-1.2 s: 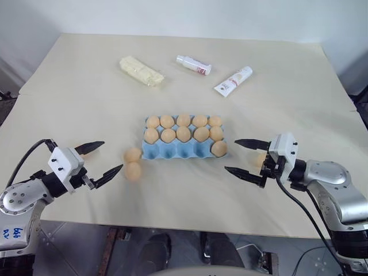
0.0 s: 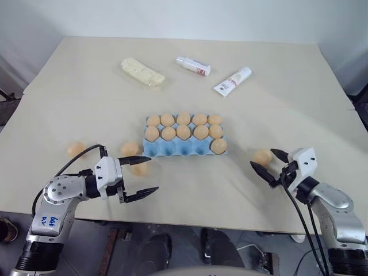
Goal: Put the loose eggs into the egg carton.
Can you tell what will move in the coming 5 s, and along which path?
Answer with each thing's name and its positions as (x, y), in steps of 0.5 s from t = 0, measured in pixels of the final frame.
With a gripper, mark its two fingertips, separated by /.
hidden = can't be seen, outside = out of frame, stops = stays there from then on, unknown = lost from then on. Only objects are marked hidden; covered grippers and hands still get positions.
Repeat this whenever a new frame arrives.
brown egg: (263, 157) (237, 140) (207, 144) (201, 146) stops
brown egg: (139, 167) (137, 167) (137, 167) (138, 167) (140, 166) (143, 167) (155, 163) (192, 144) (186, 145) stops
left gripper: (151, 159)/(159, 187) (142, 158)/(152, 185) (136, 159)/(147, 184) (113, 164)/(126, 186) (112, 166)/(125, 187) (131, 164)/(144, 179) (152, 157)/(167, 168) (186, 138)/(199, 154) (152, 142)/(164, 165) (108, 152)/(126, 168) (119, 142)/(137, 155)
right gripper: (270, 149)/(250, 161) (244, 134)/(227, 145) (212, 129)/(197, 147) (217, 143)/(208, 169) (221, 154)/(217, 184) (217, 154)/(211, 184) (215, 154)/(207, 183) (213, 153)/(204, 182) (214, 151)/(204, 180) (212, 149)/(203, 178) (214, 148)/(204, 175)

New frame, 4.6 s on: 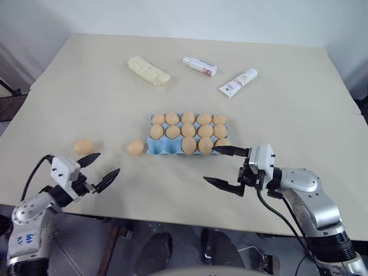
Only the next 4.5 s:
brown egg: (136, 147) (129, 147) (148, 143) (167, 140) (168, 144) stops
brown egg: (84, 148) (79, 149) (78, 150) (77, 151) (78, 150) (80, 149) (78, 148) (111, 140) (144, 143) (151, 146)
left gripper: (101, 154)/(120, 168) (124, 139)/(141, 151) (145, 135)/(158, 149) (165, 132)/(175, 146) (132, 136)/(147, 149) (90, 142)/(112, 151) (63, 138)/(90, 142) (104, 134)/(123, 140) (144, 135)/(155, 147) (122, 151)/(133, 167)

